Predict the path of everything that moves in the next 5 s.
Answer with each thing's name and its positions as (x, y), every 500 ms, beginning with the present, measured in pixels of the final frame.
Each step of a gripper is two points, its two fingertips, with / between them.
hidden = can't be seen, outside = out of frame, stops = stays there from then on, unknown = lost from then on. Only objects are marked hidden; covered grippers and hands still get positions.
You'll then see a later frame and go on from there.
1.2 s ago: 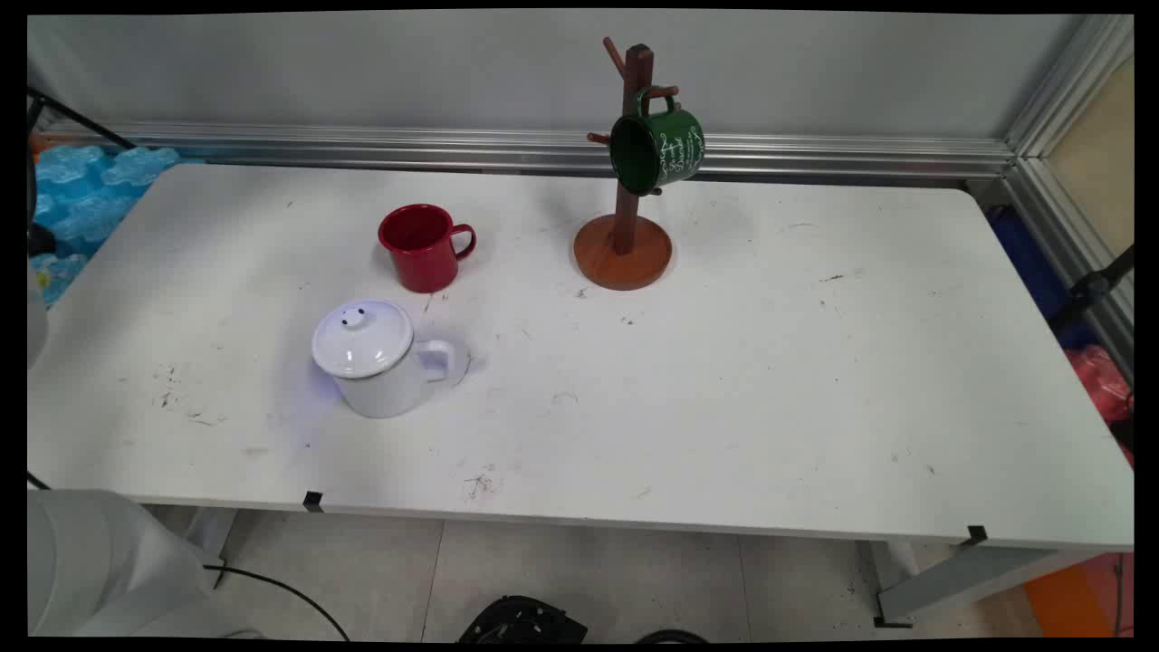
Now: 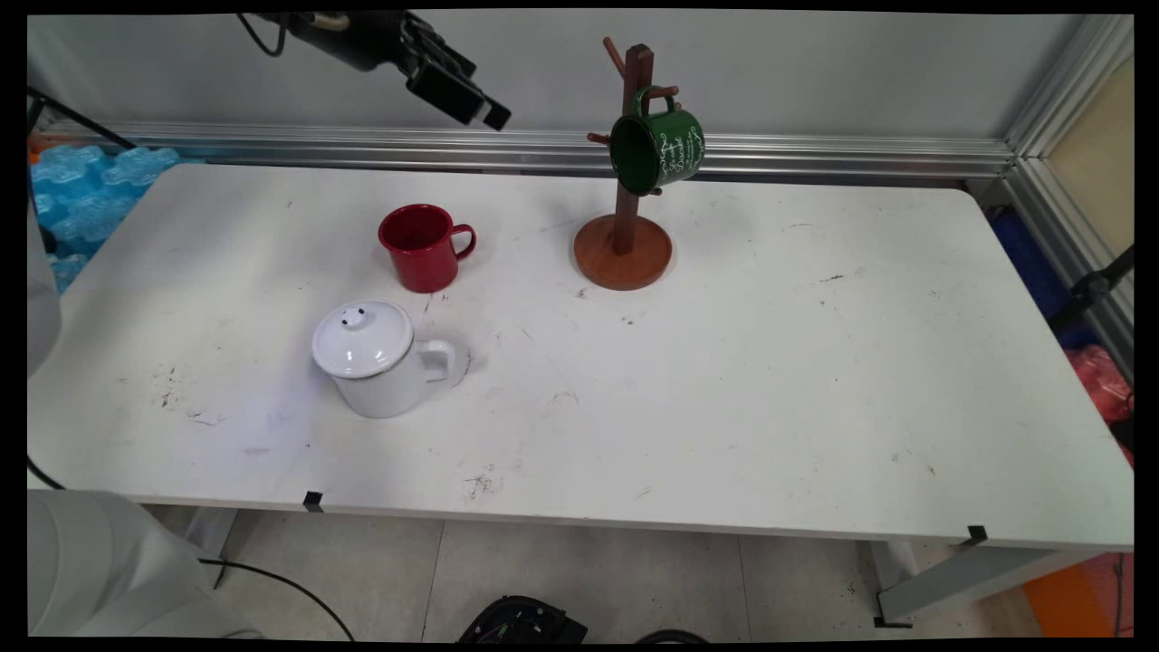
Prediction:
green mug with white lettering: (657, 147) (657, 147) (657, 147) (657, 147) (657, 147) (659, 147) (663, 147) (666, 147) (677, 144) (691, 135) (690, 142)
black robot gripper: (503, 121)/(473, 74) (541, 155)/(512, 107) (588, 171)/(562, 127) (633, 184)/(607, 141) (668, 189)/(638, 146) (687, 188)/(656, 147) (687, 182)/(661, 148) (688, 177)/(666, 148) (694, 168)/(677, 144) (712, 157)/(691, 135) (708, 166)/(688, 141)

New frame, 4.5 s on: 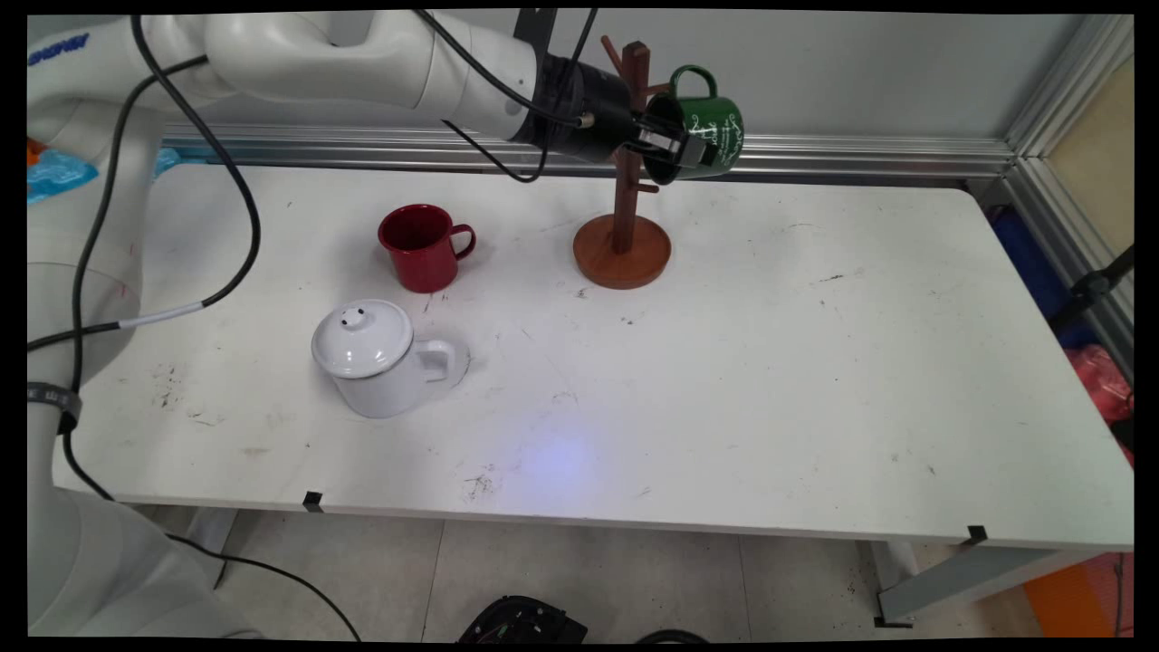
green mug with white lettering: (692, 134) (689, 143) (663, 168) (611, 216) (561, 263) (532, 301) (522, 331) (515, 350) (509, 355) stops
black robot gripper: (713, 156)/(692, 134) (707, 167)/(688, 141) (679, 195)/(664, 168) (626, 246)/(617, 217) (580, 294)/(566, 263) (558, 333)/(532, 301) (556, 366)/(521, 330) (555, 386)/(516, 346) (550, 391)/(509, 350) stops

